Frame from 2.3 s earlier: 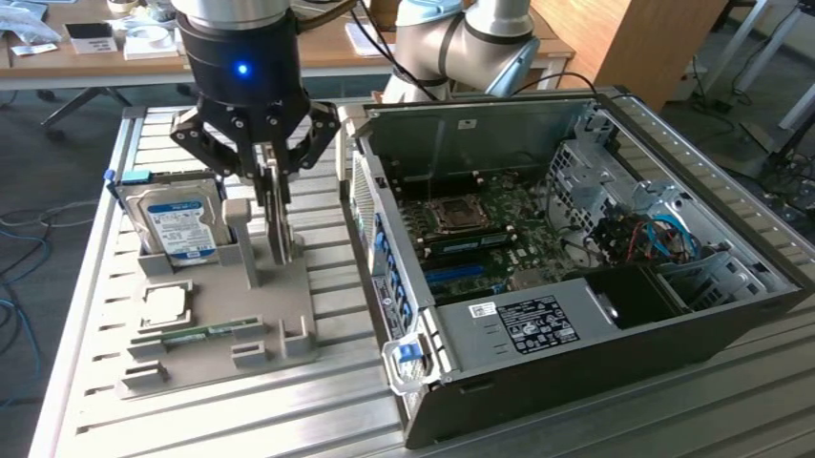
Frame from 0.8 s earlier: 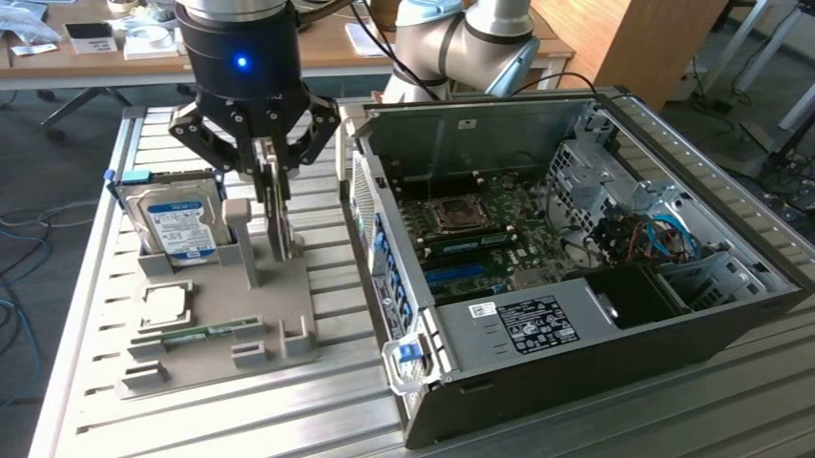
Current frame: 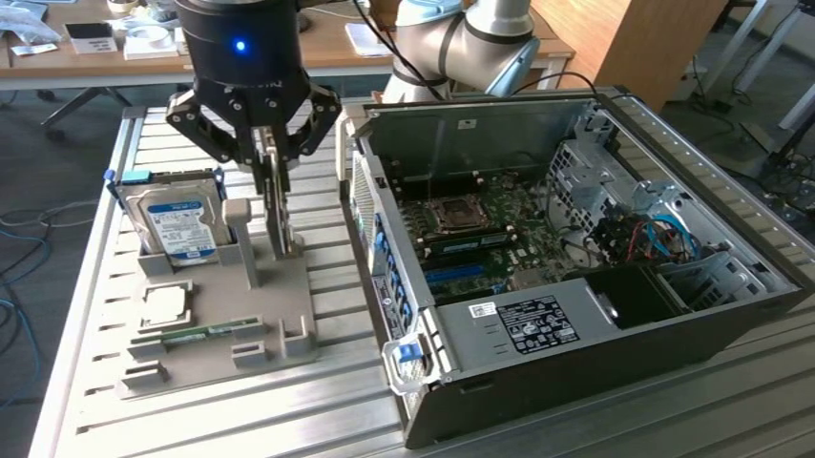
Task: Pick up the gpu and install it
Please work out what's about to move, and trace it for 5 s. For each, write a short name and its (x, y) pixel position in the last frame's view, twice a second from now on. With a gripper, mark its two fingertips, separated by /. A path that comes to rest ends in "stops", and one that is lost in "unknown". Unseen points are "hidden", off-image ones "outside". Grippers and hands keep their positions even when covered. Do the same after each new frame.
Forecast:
graphics card: (274, 197) (273, 191) (272, 184) (270, 178) (270, 174) (269, 171) (269, 168) (269, 168) (269, 168) (270, 168) (279, 167)
gripper: (283, 188)/(264, 189) (282, 182)/(264, 183) (281, 175)/(262, 177) (281, 168)/(261, 170) (280, 163)/(260, 164) (279, 159)/(260, 161) (279, 159)/(260, 161) (279, 159)/(260, 161) (279, 159)/(260, 161) (281, 159)/(262, 161) (288, 158)/(268, 160)

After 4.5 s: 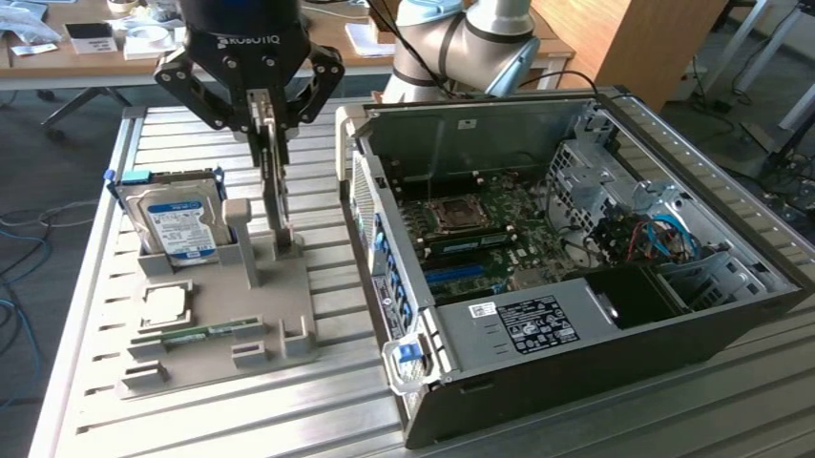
graphics card: (270, 168) (279, 167) (287, 166) (296, 165) (305, 164) (316, 163) (327, 162) (338, 161) (350, 160) (363, 158) (374, 157)
gripper: (281, 159)/(262, 161) (288, 158)/(268, 160) (296, 158)/(277, 159) (303, 157)/(284, 158) (311, 156)/(292, 158) (320, 155)/(301, 157) (330, 154)/(312, 156) (341, 153)/(322, 154) (353, 152)/(334, 153) (365, 151)/(347, 152) (378, 149)/(360, 151)

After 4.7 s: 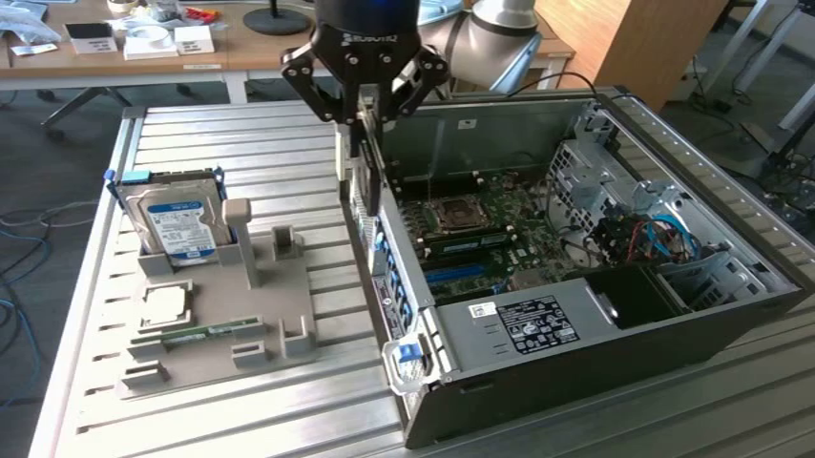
graphics card: (368, 158) (377, 157) (386, 156) (396, 156) (404, 155) (413, 154) (423, 153) (433, 152) (442, 152) (450, 151) (458, 150)
gripper: (370, 150)/(353, 151) (382, 149)/(365, 150) (391, 148)/(374, 149) (397, 147)/(380, 149) (405, 146)/(388, 148) (413, 145)/(396, 147) (422, 145)/(405, 146) (433, 143)/(417, 145) (442, 142)/(426, 144) (451, 142)/(435, 143) (458, 141)/(442, 142)

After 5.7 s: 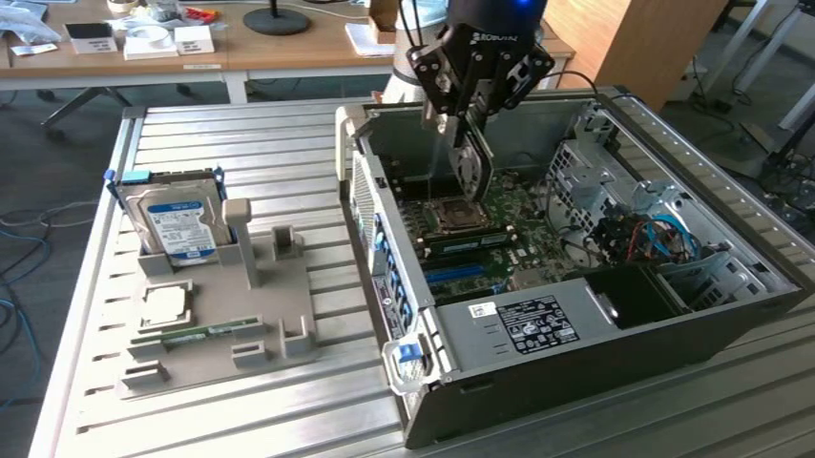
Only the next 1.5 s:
graphics card: (469, 149) (475, 148) (482, 147) (489, 146)
gripper: (469, 140)/(453, 141) (476, 139)/(460, 140) (483, 138)/(468, 139) (489, 138)/(474, 139)

